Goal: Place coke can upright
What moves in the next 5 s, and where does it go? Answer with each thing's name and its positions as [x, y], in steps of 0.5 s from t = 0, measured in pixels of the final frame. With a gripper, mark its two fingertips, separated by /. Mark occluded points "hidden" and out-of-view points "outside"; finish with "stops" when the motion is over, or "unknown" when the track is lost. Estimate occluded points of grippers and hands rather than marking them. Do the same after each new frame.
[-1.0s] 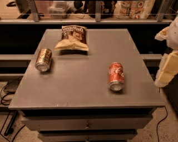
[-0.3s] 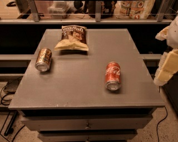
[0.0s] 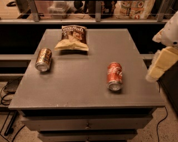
red coke can: [115, 76] [115, 76] [113, 76] [114, 76] [114, 76] [113, 76] [114, 76] [114, 76] [113, 76] [120, 75] [118, 75]
robot gripper: [150, 79]/[154, 39] [135, 76]/[147, 44] [133, 75]/[148, 45] [124, 73]/[145, 51] [114, 72]/[141, 58] [111, 72]/[138, 60] [105, 73]/[133, 63] [100, 75]/[129, 68] [101, 75]/[128, 69] [107, 74]/[126, 68] [106, 72]/[122, 66]

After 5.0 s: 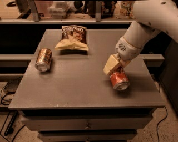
red coke can: [118, 75] [117, 67] [115, 61] [111, 57] [110, 56] [107, 57] [104, 57] [103, 57] [105, 59] [106, 62] [107, 65]
robot gripper: [106, 72]/[122, 66] [104, 64]/[117, 57] [102, 60]/[111, 50] [99, 57]/[104, 45] [98, 56]/[102, 43] [95, 58]/[98, 44] [94, 60]/[94, 44] [94, 63]/[92, 44] [96, 65]/[95, 45] [99, 67]/[98, 48] [101, 73]/[101, 48]

